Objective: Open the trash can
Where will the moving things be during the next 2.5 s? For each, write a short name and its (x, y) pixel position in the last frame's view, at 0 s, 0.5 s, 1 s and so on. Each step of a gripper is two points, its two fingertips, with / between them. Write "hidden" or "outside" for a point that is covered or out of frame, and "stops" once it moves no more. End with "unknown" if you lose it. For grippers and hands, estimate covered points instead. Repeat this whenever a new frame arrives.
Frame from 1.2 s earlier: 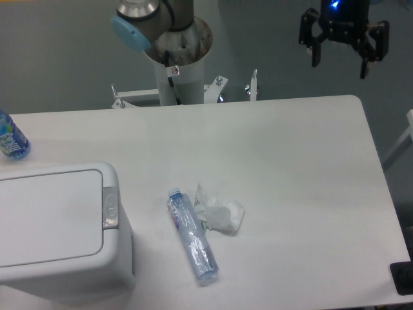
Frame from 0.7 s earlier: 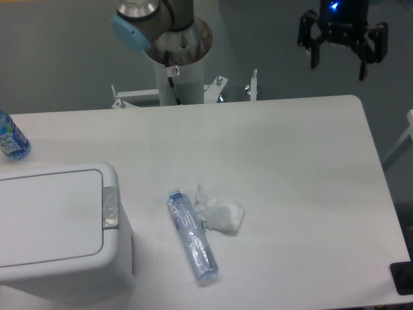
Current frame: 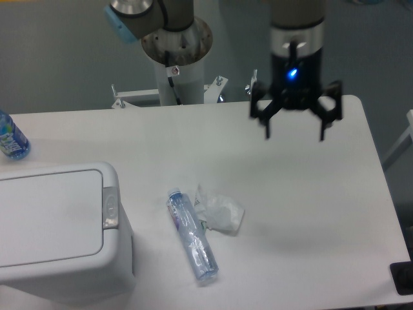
gripper: (318, 140)/(268, 139) (255, 184)/(205, 186) (205, 206)/(153, 203) (175, 212)/(124, 208) (162, 216)/(111, 211) (162, 218)/(111, 213)

